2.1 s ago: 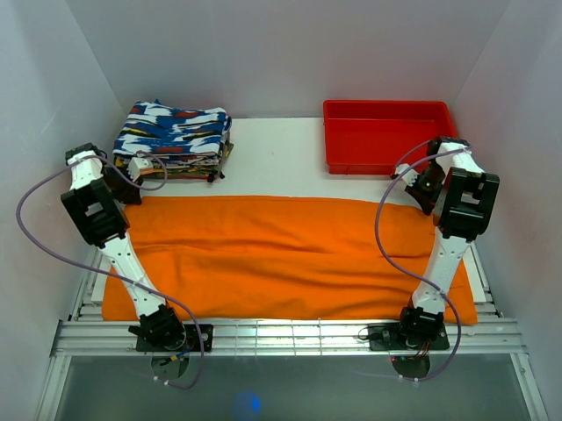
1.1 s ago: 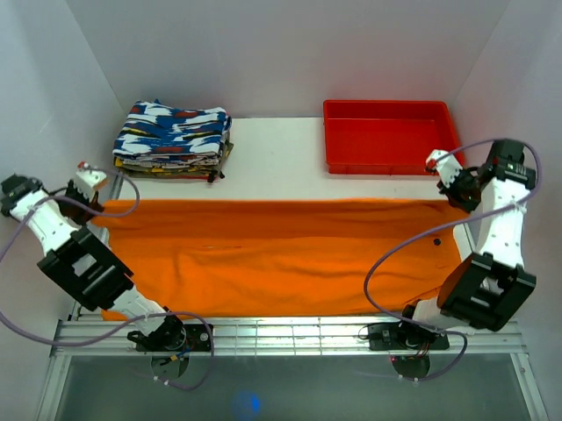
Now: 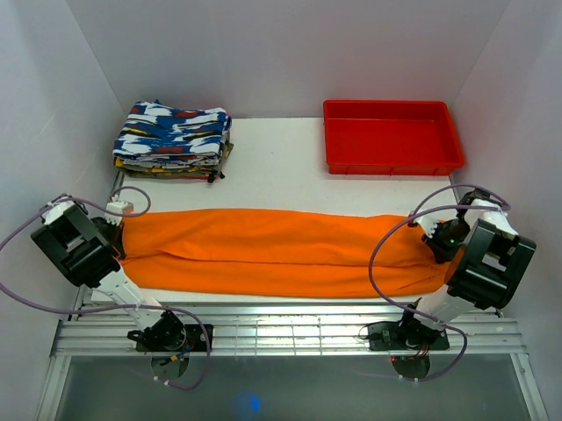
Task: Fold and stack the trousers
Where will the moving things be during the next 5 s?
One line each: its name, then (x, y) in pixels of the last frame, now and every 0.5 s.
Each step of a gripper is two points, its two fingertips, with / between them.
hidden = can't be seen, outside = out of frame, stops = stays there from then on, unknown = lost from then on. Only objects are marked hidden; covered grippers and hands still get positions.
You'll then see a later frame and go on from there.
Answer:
orange trousers: (286, 253) (281, 227) (277, 215) (275, 208) (277, 213) (279, 236) (281, 243) (279, 243) (289, 251) (293, 252) (294, 252)
robot's left gripper: (124, 256)/(124, 256) (116, 204)/(116, 204) (105, 161)/(105, 161) (99, 144)/(99, 144) (88, 139)/(88, 139) (108, 261)/(108, 261) (98, 227)/(98, 227) (93, 235)/(93, 235) (82, 238)/(97, 245) (118, 221)/(131, 227) (119, 230)/(131, 234)
robot's right gripper: (439, 261)/(439, 261) (443, 201)/(443, 201) (443, 172)/(443, 172) (443, 165)/(443, 165) (453, 169)/(453, 169) (442, 252)/(442, 252) (440, 252)/(440, 252) (440, 254)/(440, 254) (455, 260)/(455, 260) (460, 261)/(460, 261) (460, 261)/(460, 261)

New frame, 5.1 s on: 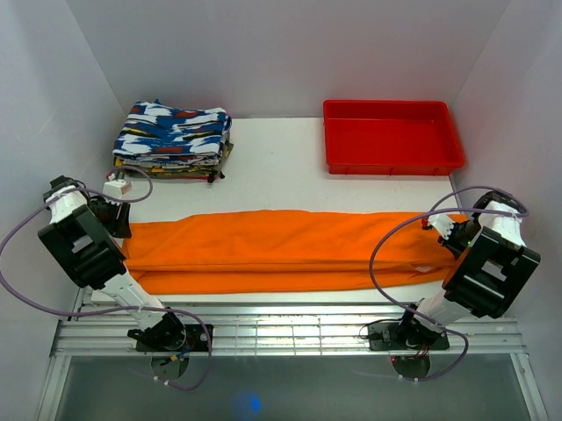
orange trousers: (294, 252) (294, 252) (293, 252) (293, 252) (294, 252) (294, 252) (295, 251) (295, 247) (294, 241) stops
robot's left gripper: (119, 231)/(131, 235) (130, 238)/(134, 240) (128, 235)/(128, 235) (121, 219)/(121, 219) (120, 215)/(132, 220) (155, 248)/(162, 253) (169, 287)/(174, 290) (164, 265)/(169, 265) (143, 234)/(153, 237) (124, 246)/(136, 249) (116, 251)/(128, 258)
robot's right gripper: (460, 261)/(460, 261) (459, 260)/(459, 260) (460, 259)/(460, 259) (459, 260)/(459, 260) (458, 260)/(458, 260) (451, 255)/(456, 236) (390, 259)/(391, 253) (378, 272)/(379, 268) (349, 239)/(350, 233) (327, 268)/(326, 260) (325, 274)/(324, 268)

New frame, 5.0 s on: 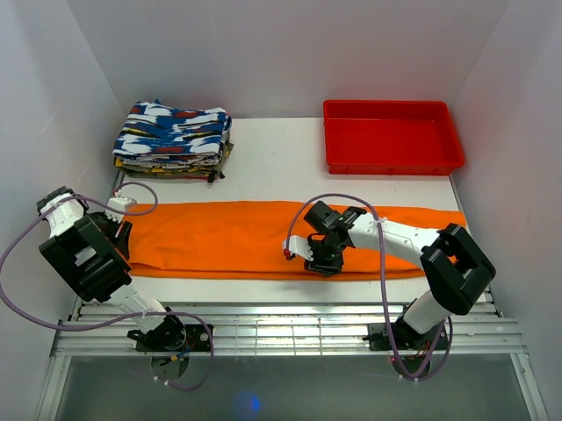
robot's left gripper: (116, 251)/(129, 257) (114, 257)/(124, 266) (110, 258)/(122, 268) (109, 263)/(123, 274) (109, 260)/(123, 270) (111, 259)/(126, 269) (109, 263)/(126, 272) (109, 263)/(126, 272) (109, 264)/(126, 273) (110, 265)/(127, 274) (107, 249)/(119, 254)
robot's right gripper: (325, 275)/(324, 268) (324, 268)/(324, 268) (322, 265)/(322, 265) (323, 266)/(323, 266) (323, 267)/(323, 267) (323, 269)/(323, 269) (324, 270)/(324, 270) (327, 272)/(327, 272) (330, 276)/(330, 276) stops

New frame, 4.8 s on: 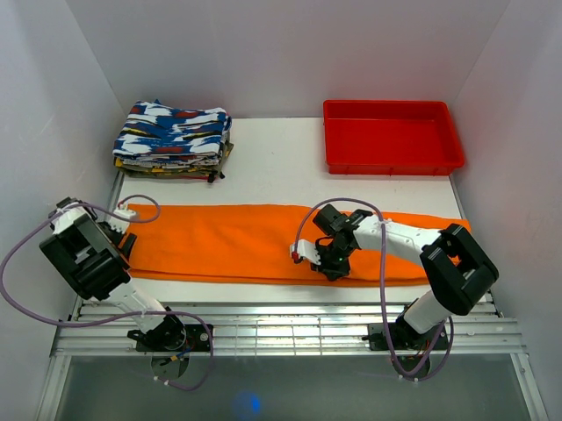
robot's left gripper: (111, 260)/(127, 268) (110, 259)/(123, 262) (113, 268)/(128, 268) (117, 275)/(127, 273) (112, 270)/(123, 267) (118, 265)/(119, 265) (112, 261)/(112, 261) (121, 282)/(121, 282) (95, 252)/(111, 251) (157, 232)/(171, 237) (162, 254)/(174, 258)
robot's right gripper: (330, 279)/(330, 279) (330, 277)/(330, 277) (330, 276)/(330, 276) (330, 276)/(330, 276) (330, 276)/(330, 276) (329, 276)/(329, 276) (331, 270)/(331, 270) (337, 284)/(337, 284) (326, 278)/(326, 278) (334, 256)/(336, 241) (396, 280)/(402, 269)

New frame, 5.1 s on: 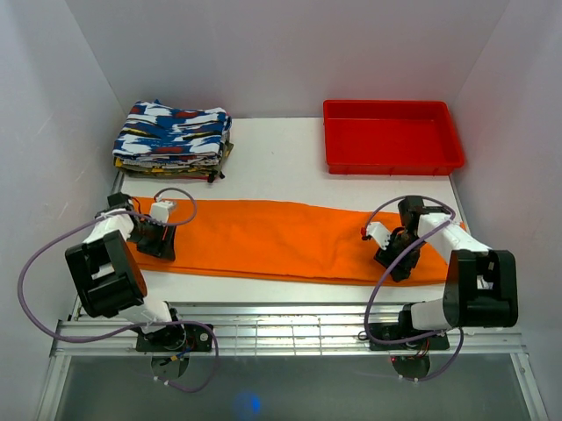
orange trousers: (292, 241) (292, 243) (291, 243) (291, 245) (289, 250) (285, 255) (284, 255) (284, 255) (284, 254) (281, 251) (279, 252)
robot's left gripper: (160, 255)/(173, 259) (146, 221)/(166, 234) (147, 168)/(170, 181) (175, 177)/(196, 186) (232, 200)/(250, 208) (273, 193)/(289, 199) (305, 220)/(319, 225) (314, 237)/(323, 237) (325, 227)/(325, 227) (317, 211)/(317, 211) (304, 180)/(318, 200)
robot's right gripper: (397, 281)/(402, 269) (382, 220)/(390, 205) (343, 215)/(347, 208) (338, 229)/(338, 228) (337, 240)/(338, 239) (339, 245)/(339, 245) (339, 245)/(339, 244) (339, 247)/(339, 243) (340, 248)/(340, 237) (335, 253)/(335, 244) (333, 254)/(333, 244)

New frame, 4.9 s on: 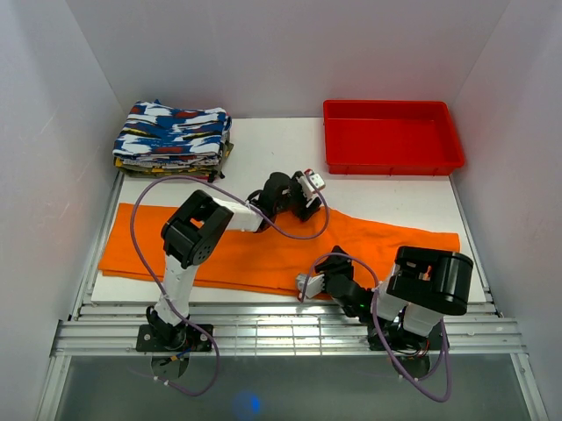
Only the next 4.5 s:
orange trousers: (279, 252) (279, 251) (279, 251) (282, 243) (289, 237) (293, 238) (294, 238) (295, 238) (272, 236) (276, 237)
robot's left gripper: (308, 191)/(319, 208) (278, 146)/(297, 163) (243, 204)/(256, 212) (228, 244)/(241, 247) (195, 220)/(212, 218) (114, 242)/(133, 234) (119, 253)/(133, 247) (135, 250)/(135, 249) (100, 223)/(100, 223) (109, 251)/(109, 251)
robot's right gripper: (335, 255)/(335, 246) (332, 237)/(338, 221) (374, 236)/(387, 218) (414, 263)/(427, 251) (422, 243)/(438, 230) (431, 243)/(450, 228) (432, 240)/(452, 225) (431, 249)/(451, 234) stops

